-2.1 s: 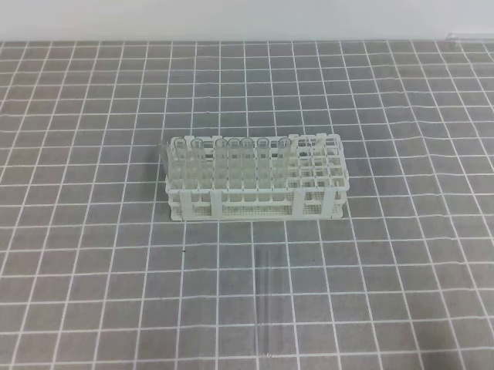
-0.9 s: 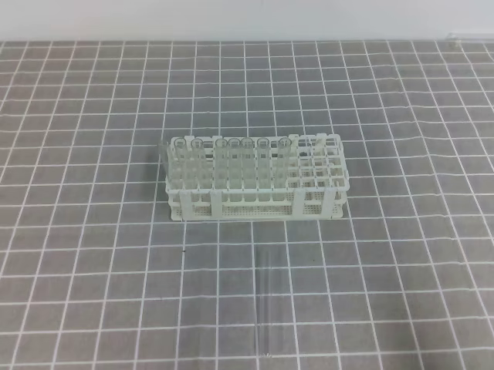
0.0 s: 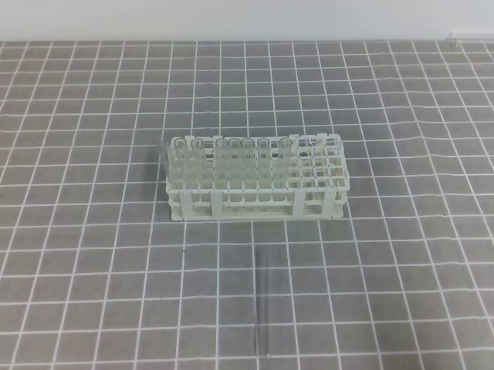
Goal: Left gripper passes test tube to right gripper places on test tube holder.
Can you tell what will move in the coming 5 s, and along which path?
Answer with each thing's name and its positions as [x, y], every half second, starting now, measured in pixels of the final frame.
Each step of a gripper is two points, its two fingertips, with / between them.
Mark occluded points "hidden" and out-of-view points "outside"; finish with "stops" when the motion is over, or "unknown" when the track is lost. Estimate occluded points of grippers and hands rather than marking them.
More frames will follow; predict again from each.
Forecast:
left gripper: outside [28, 271]/[33, 290] [161, 268]/[153, 289] [291, 291]/[248, 318] [304, 310]/[253, 318] [318, 330]/[259, 318] [284, 346]/[244, 331] [272, 348]/[251, 338] [267, 336]/[257, 335] [256, 317]/[253, 321] [238, 298]/[244, 305]

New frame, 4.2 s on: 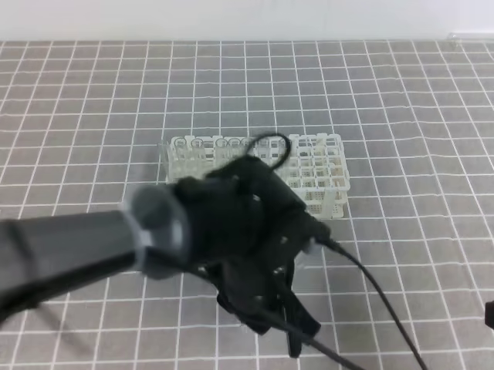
clear glass test tube: hidden hidden hidden [225, 217] [211, 197] [203, 196] [190, 221] stops
left gripper: [267, 329]/[258, 331] [249, 310]/[249, 314] [231, 290]/[240, 298] [217, 267]/[234, 278] [205, 240]/[222, 251] [199, 237]/[218, 248] [188, 260]/[205, 271] [188, 260]/[205, 271] [188, 260]/[205, 271] [188, 260]/[205, 271] [185, 256]/[213, 275]
right gripper: outside outside outside [246, 210]/[253, 201] [269, 208]/[279, 197] [249, 194]/[298, 164] [191, 217]/[239, 181] [167, 198]/[217, 165] [154, 189]/[201, 159] [151, 188]/[182, 167] [152, 188]/[172, 172]

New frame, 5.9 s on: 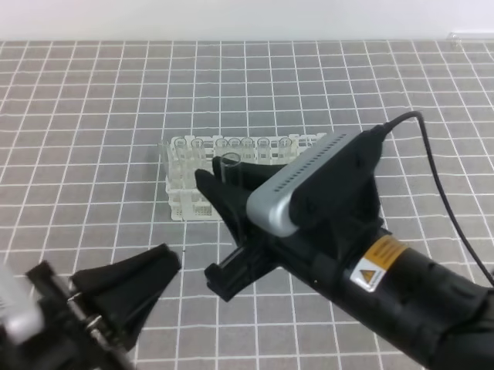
clear glass test tube: [235, 206] [242, 214] [242, 216] [243, 214] [307, 167] [354, 120] [312, 118] [302, 132] [304, 133] [298, 134] [298, 134]
left gripper: [164, 248]/[178, 262] [82, 322]/[96, 340] outside outside outside outside outside outside outside outside outside
right gripper: [198, 175]/[216, 161] [206, 183]/[224, 170] [207, 186]/[224, 173] [207, 183]/[225, 170] [281, 133]/[301, 123] [339, 82]/[359, 76] [302, 78]/[318, 72] [290, 93]/[306, 89] [292, 96]/[307, 91] [285, 98]/[300, 93] [284, 98]/[298, 93]

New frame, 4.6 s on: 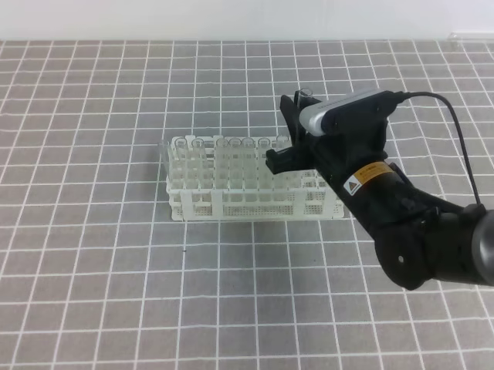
clear glass test tube: [297, 134] [298, 134] [298, 133] [295, 134] [292, 136] [292, 140] [292, 153] [294, 167] stops
right gripper: [284, 98]/[299, 93] [284, 98]/[298, 93] [283, 99]/[298, 93] [281, 99]/[296, 94] [279, 101]/[293, 96] [279, 105]/[293, 99] [277, 106]/[296, 100] [289, 108]/[325, 94] [371, 159]/[402, 143] [471, 224]/[490, 205] outside

